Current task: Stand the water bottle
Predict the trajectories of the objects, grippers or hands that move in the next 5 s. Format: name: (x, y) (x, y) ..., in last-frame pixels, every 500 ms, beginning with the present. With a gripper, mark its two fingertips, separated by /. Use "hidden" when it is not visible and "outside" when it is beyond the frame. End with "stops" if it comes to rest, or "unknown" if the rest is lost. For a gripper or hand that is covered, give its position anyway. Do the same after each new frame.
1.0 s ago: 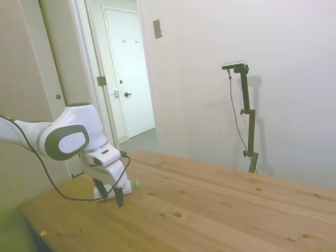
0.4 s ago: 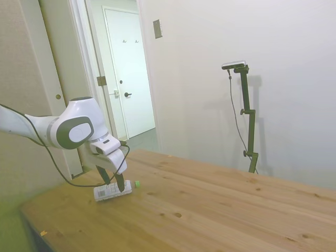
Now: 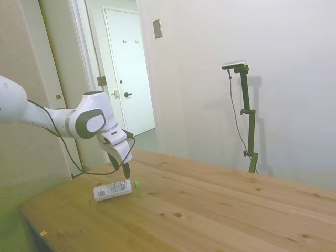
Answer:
white water bottle with green cap: (116, 190) (116, 190) (116, 190) (116, 190) (116, 190) (116, 190) (116, 188) (123, 175) (132, 173) (171, 165) (196, 153)
gripper: (128, 177)/(119, 169) (135, 179)/(128, 171) (142, 183)/(135, 175) (141, 189)/(134, 181) (139, 191)/(133, 183) (139, 189)/(135, 184) (139, 184)/(137, 182) (147, 160)/(145, 158) (149, 159)/(147, 157) (187, 146)/(186, 144) (201, 133)/(201, 132)

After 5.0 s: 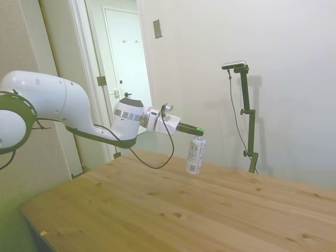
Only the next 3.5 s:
white water bottle with green cap: (196, 153) (203, 152) (205, 159) (205, 160) stops
gripper: (201, 133)/(201, 132) (205, 133)/(206, 132) (207, 141)/(208, 139) (208, 141)/(208, 140) (208, 143)/(209, 140) (203, 138)/(204, 134) (169, 132)/(169, 129) (132, 145)/(128, 143)

